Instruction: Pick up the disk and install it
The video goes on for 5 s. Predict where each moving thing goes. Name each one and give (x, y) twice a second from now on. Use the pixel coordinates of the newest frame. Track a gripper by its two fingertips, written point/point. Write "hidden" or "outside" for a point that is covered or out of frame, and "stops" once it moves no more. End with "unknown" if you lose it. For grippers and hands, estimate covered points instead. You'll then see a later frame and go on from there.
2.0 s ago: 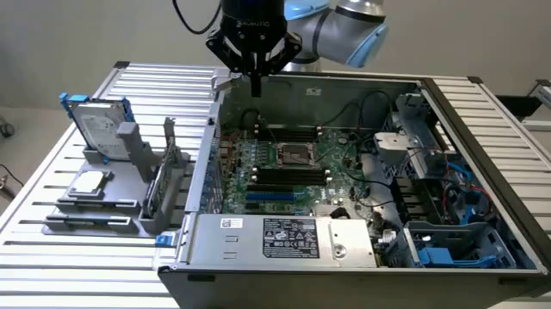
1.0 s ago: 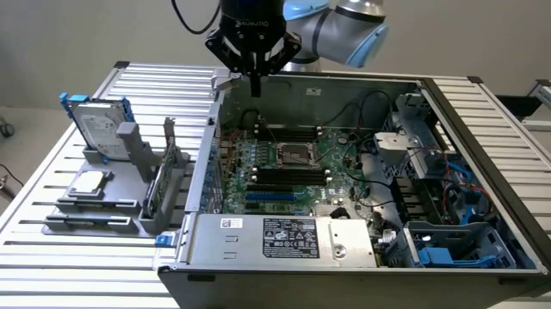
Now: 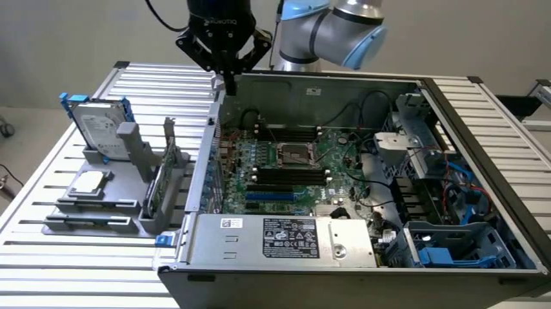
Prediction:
gripper: (235, 97)/(235, 97) (221, 95)/(221, 95) (207, 92)/(207, 92) (194, 89)/(194, 89) (181, 85)/(181, 85) (168, 83)/(167, 83) (154, 82)/(154, 82) (141, 80)/(141, 80) (130, 79)/(129, 79) (119, 80)/(118, 80) (111, 79)/(111, 79)

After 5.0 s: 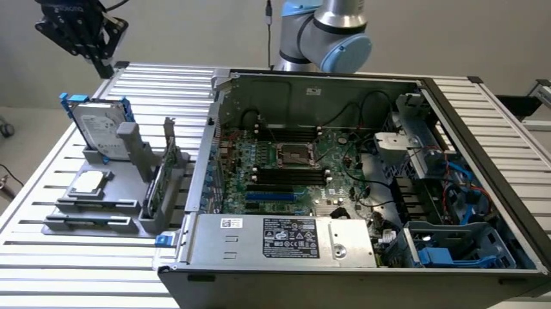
gripper: (111, 79)/(111, 79) (107, 79)/(106, 79) (101, 78)/(100, 78) (90, 79)/(89, 79) (81, 82)/(81, 82) stops

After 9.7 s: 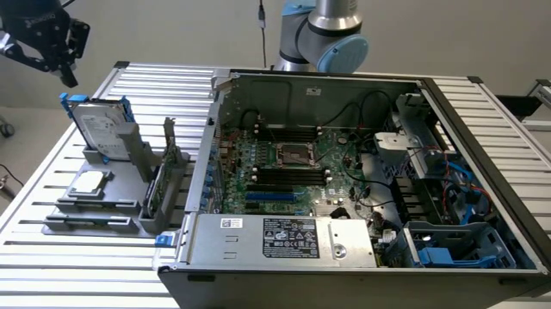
gripper: (74, 88)/(73, 88) (73, 88)/(73, 88) (73, 89)/(73, 89) (73, 89)/(73, 89) (73, 89)/(72, 89) (72, 90)/(72, 90) (73, 90)/(73, 90) (74, 89)/(73, 91) (78, 86)/(71, 95) (81, 88)/(72, 101) (84, 92)/(75, 105)

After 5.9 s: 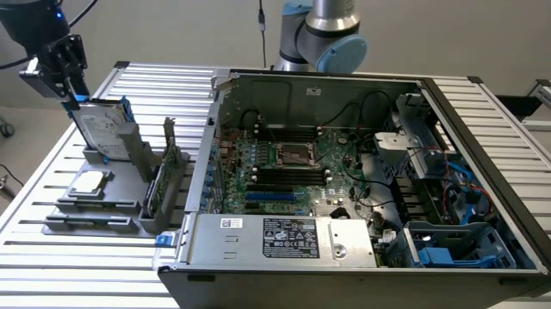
gripper: (85, 99)/(77, 112) (88, 102)/(80, 116) (90, 106)/(82, 119) (93, 109)/(85, 122) stops

